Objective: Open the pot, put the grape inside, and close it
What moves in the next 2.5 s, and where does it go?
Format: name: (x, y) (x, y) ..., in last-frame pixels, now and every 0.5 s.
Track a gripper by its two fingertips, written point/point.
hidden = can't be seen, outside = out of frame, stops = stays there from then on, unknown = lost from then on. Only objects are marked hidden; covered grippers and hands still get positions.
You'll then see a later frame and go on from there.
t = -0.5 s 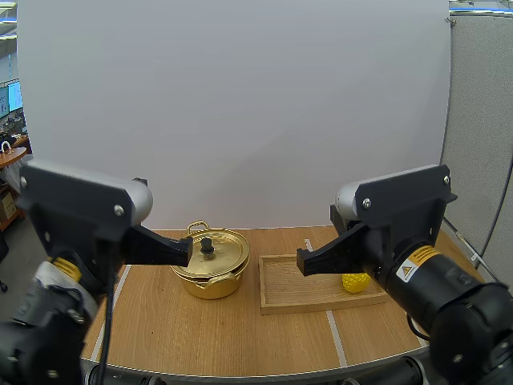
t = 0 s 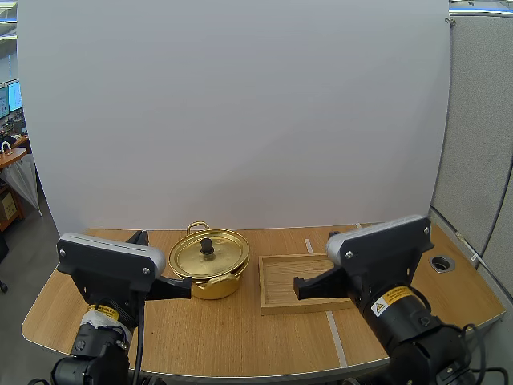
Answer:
left gripper: (83, 238)/(143, 233) (89, 247)/(148, 246) (95, 265)/(153, 265) (99, 279)/(157, 280) stops
right gripper: (333, 235)/(396, 229) (338, 261)/(400, 254) (336, 274)/(397, 266) (335, 283)/(395, 275) stops

